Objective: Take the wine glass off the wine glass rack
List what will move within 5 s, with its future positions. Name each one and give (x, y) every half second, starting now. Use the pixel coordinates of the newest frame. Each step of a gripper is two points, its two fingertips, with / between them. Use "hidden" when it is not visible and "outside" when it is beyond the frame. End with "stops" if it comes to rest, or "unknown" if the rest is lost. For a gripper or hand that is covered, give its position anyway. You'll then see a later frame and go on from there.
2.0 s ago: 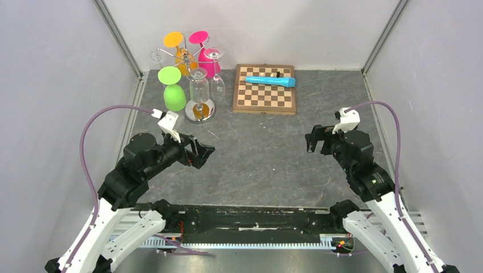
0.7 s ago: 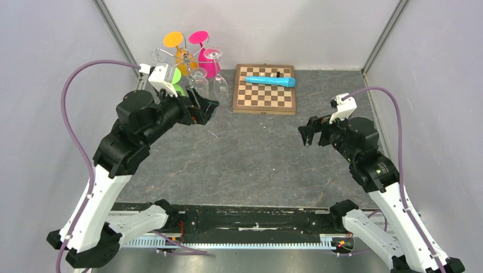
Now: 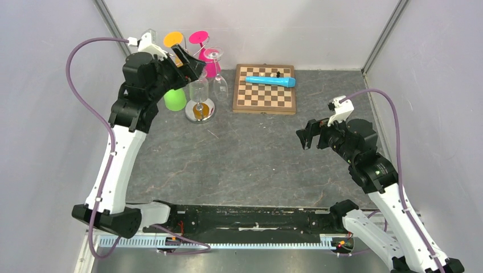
robot's left gripper: (187, 71)/(204, 63) (182, 60)/(191, 49) (187, 57)/(193, 46) (185, 53)/(190, 43) (185, 54)/(189, 45) (186, 55)/(190, 48) (186, 53)/(189, 48) (184, 49)/(186, 45) (185, 51)/(187, 47) (188, 49)/(189, 47) (190, 47)/(190, 46)

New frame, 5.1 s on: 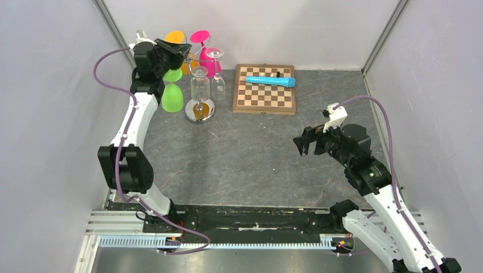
wide clear wine glass: (200, 86) (199, 87) (198, 88) (198, 90) (198, 91) (197, 92) (196, 93) (194, 92) (190, 90) stops
green wine glass: (172, 90) (172, 90) (173, 90) (173, 90) (173, 90) (173, 90) (172, 90) (170, 89) (165, 87) stops
robot's left gripper: (190, 47)/(190, 46) (190, 46)/(190, 45) (189, 47)/(189, 47) (189, 48)/(189, 47) (190, 48)/(190, 48) (190, 49)/(190, 49) (190, 49)/(190, 49) (185, 47)/(185, 47) (182, 46)/(182, 46) stops

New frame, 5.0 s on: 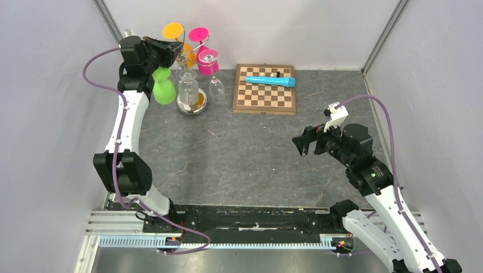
chrome wine glass rack: (186, 77) (187, 78) (186, 75) (199, 83) (212, 91) (225, 99) (238, 104) (247, 110) (256, 114) (261, 116) (262, 114)
slender clear wine glass: (214, 78) (212, 78) (212, 76) (225, 86) (238, 95) (251, 105) (266, 116) (271, 124) (281, 133) (289, 138) (287, 135)
wide clear wine glass: (188, 88) (189, 89) (188, 88) (200, 97) (212, 106) (224, 114) (234, 122) (242, 128) (250, 136) (256, 138) (257, 135)
green wine glass: (163, 84) (165, 85) (162, 84) (174, 91) (186, 98) (199, 105) (210, 109) (219, 114) (228, 120) (236, 122) (237, 120)
orange wine glass: (180, 46) (182, 48) (181, 44) (197, 51) (213, 58) (229, 65) (243, 71) (255, 77) (267, 85) (275, 88) (276, 87)
pink wine glass: (205, 53) (206, 54) (206, 51) (221, 60) (236, 69) (251, 79) (264, 86) (276, 94) (287, 103) (293, 106) (294, 104)
robot's left gripper: (180, 42)/(180, 42) (181, 43)/(181, 43) (179, 39)/(179, 39) (178, 42)/(178, 42) (197, 55)/(197, 55) (224, 65)/(224, 65) (240, 72)/(240, 72) (251, 79)/(251, 79) (264, 89)/(264, 89) (271, 91)/(271, 91) (273, 89)/(273, 89)
robot's right gripper: (293, 138)/(314, 131) (294, 138)/(315, 130) (295, 139)/(316, 131) (297, 138)/(318, 130) (298, 139)/(319, 131) (300, 140)/(321, 132) (305, 139)/(328, 131) (314, 133)/(339, 128) (321, 129)/(349, 124) stops

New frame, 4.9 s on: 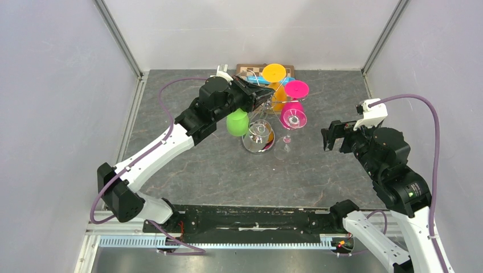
slender clear wine glass: (288, 136) (282, 130) (285, 129) (278, 126) (277, 127) (281, 128) (277, 125) (283, 124) stops
wide clear wine glass: (257, 136) (255, 132) (252, 130) (249, 130) (247, 131) (250, 130) (254, 128) stops
green wine glass: (238, 121) (233, 118) (230, 116) (227, 116) (224, 117) (227, 115) (229, 112) stops
orange wine glass: (276, 87) (272, 85) (268, 83) (264, 82) (262, 82) (266, 81) stops
pink wine glass: (294, 105) (291, 101) (288, 99) (284, 98) (282, 98) (284, 98) stops
robot's left gripper: (273, 89)/(273, 89) (267, 85)/(268, 84) (263, 84)/(265, 79) (259, 83)/(261, 77) (256, 84)/(259, 77) (255, 83)/(258, 74) (254, 80)/(256, 71) (248, 74)/(252, 66) (231, 80)/(236, 73) (212, 99)/(218, 96) (206, 125)/(214, 125)
robot's right gripper: (323, 128)/(351, 124) (323, 128)/(351, 124) (323, 128)/(351, 124) (323, 128)/(351, 124) (321, 129)/(349, 125) (321, 129)/(349, 125) (321, 129)/(349, 125) (320, 130)/(347, 125) (315, 128)/(341, 122) (305, 122)/(329, 115) (295, 109)/(316, 108)

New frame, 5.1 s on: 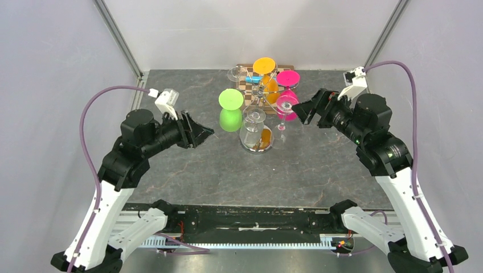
slender clear wine glass: (282, 124) (281, 124) (278, 123) (281, 124) (286, 125) (284, 116) (284, 115) (285, 117) (283, 118) (279, 116) (278, 113)
robot's left gripper: (204, 128)/(213, 130) (204, 138)/(213, 141) (205, 140)/(214, 143) stops
robot's right gripper: (294, 106)/(314, 107) (294, 105)/(306, 112) (295, 102)/(303, 109) (292, 103)/(296, 108) (292, 103)/(293, 106) (291, 104)/(292, 105) (291, 105)/(292, 106) (293, 108)/(293, 108) (292, 109)/(292, 109) (288, 106)/(288, 106) (288, 102)/(288, 103)

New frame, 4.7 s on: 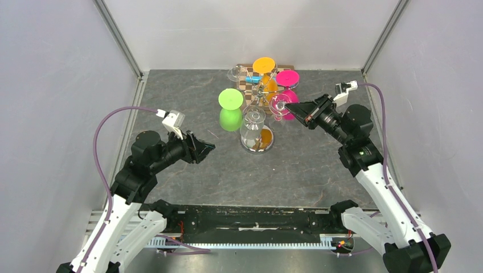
slender clear wine glass: (278, 115) (279, 112) (285, 108) (289, 107) (293, 112) (295, 123) (288, 137) (276, 153) (259, 171) (241, 172) (228, 169)
robot's left gripper: (205, 141)/(214, 145) (206, 141)/(214, 145) (206, 141)/(215, 144) (206, 141)/(215, 144) (206, 142)/(215, 145) (206, 143)/(215, 146) (205, 145)/(214, 148) (211, 152)/(219, 151) (218, 160)/(224, 157) (219, 171)/(225, 166) (220, 178)/(225, 172)
robot's right gripper: (288, 104)/(288, 105) (289, 101)/(289, 101) (297, 95)/(297, 96) (303, 97)/(303, 97) (306, 105)/(306, 106) (305, 120)/(305, 120) (295, 137)/(296, 137) (283, 150)/(283, 150) (265, 174)/(265, 173) (245, 187)/(245, 186) (234, 194)/(234, 193)

